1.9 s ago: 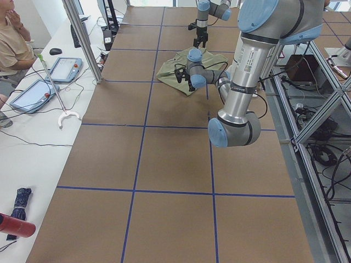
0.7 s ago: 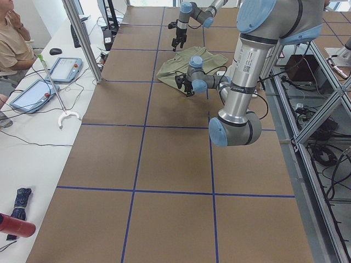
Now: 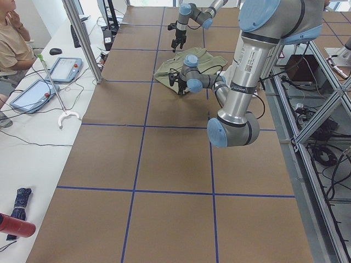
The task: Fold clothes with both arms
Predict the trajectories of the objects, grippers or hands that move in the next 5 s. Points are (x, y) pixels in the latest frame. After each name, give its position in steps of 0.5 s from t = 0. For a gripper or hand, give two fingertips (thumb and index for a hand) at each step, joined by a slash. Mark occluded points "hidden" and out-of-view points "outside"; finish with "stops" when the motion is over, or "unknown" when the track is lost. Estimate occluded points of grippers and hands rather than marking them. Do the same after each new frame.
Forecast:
olive green shirt: (188, 70) (178, 74) (168, 78) (163, 80) stops
robot's left gripper: (179, 95)/(179, 94) (153, 95)/(153, 95) (127, 90)/(127, 90) (125, 89)/(125, 85) (138, 90)/(138, 82) (141, 93)/(141, 85) (141, 95)/(141, 87) stops
robot's right gripper: (175, 53)/(181, 50) (173, 52)/(180, 49) (171, 51)/(178, 48) (170, 51)/(177, 48) (176, 62)/(181, 59) (187, 70)/(188, 63) (191, 72)/(186, 63) (192, 72)/(188, 67) (195, 73)/(190, 68) (197, 74)/(192, 69) (197, 73)/(194, 71)

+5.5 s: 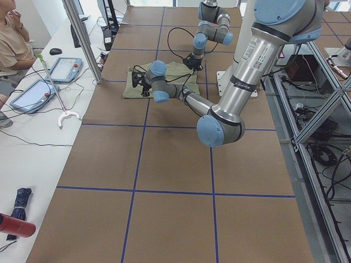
robot's left gripper: (143, 94)/(142, 86) (143, 92)/(142, 83) (143, 91)/(142, 82) (143, 91)/(143, 83) (143, 92)/(143, 83) (143, 91)/(143, 82) (144, 91)/(143, 82) (144, 91)/(143, 82) (144, 91)/(143, 82) (147, 90)/(146, 81) (175, 89)/(172, 81)
robot's right gripper: (195, 71)/(195, 71) (197, 63)/(197, 63) (199, 65)/(196, 61) (196, 68)/(194, 59) (190, 68)/(195, 64) (188, 67)/(194, 64) (189, 68)/(194, 65) (190, 69)/(195, 67) (192, 68)/(193, 68) (193, 66)/(193, 66) (193, 65)/(193, 65)

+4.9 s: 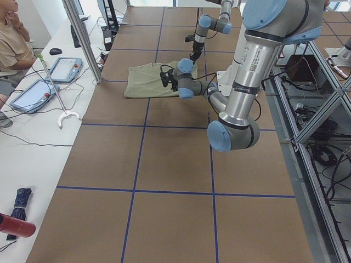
olive green shirt: (162, 80) (162, 80) (162, 80) (162, 80) (162, 80) (166, 79) (169, 78) (164, 79) (158, 79) stops
person's left hand: (9, 16)/(11, 12) (17, 19)/(20, 16) (25, 22)/(29, 20) (32, 25)/(36, 24) (39, 28)/(43, 28) (46, 33)/(49, 34) (50, 37)/(52, 39) outside outside outside outside
robot's left gripper: (171, 89)/(168, 80) (190, 91)/(187, 83) (198, 94)/(195, 87) (200, 94)/(197, 88) (198, 91)/(198, 91) (203, 89)/(203, 88) (203, 79)/(202, 78) (174, 73)/(174, 73) (156, 80)/(156, 79) (147, 86)/(147, 86) (134, 92)/(133, 85)
robot's right gripper: (193, 65)/(193, 65) (193, 65)/(193, 65) (193, 65)/(193, 65) (193, 65)/(193, 65) (193, 65)/(193, 65) (199, 63)/(199, 63) (201, 58)/(202, 58) (180, 56)/(180, 56) (157, 57)/(158, 57) (149, 61)/(149, 61) (136, 55)/(140, 53)

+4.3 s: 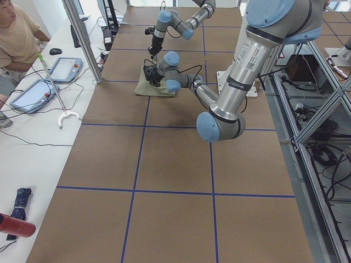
person's left hand: outside outside (46, 42)/(48, 45) (45, 42)/(47, 45) (44, 43)/(45, 47) (42, 45)/(43, 49) (41, 46)/(41, 51) stops
robot's left gripper: (151, 83)/(150, 83) (140, 88)/(140, 88) (129, 93)/(129, 82) (119, 107)/(125, 95) (112, 136)/(122, 123) (114, 153)/(126, 139) (124, 154)/(134, 139) (129, 163)/(138, 147) (131, 170)/(139, 153) (128, 172)/(136, 155) (132, 175)/(139, 157)
robot's right gripper: (152, 59)/(153, 59) (143, 61)/(145, 60) (133, 48)/(139, 44) (138, 29)/(140, 24) (148, 13)/(148, 8) (159, 8)/(159, 4) (165, 8)/(165, 4) (166, 10)/(166, 5) stops

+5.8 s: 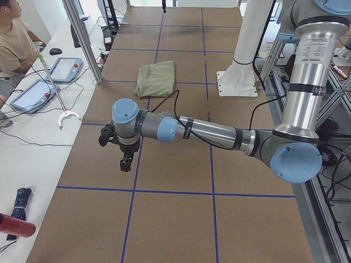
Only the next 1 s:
robot's left gripper: (128, 169)/(136, 152) (132, 177)/(138, 159) (136, 182)/(141, 164)

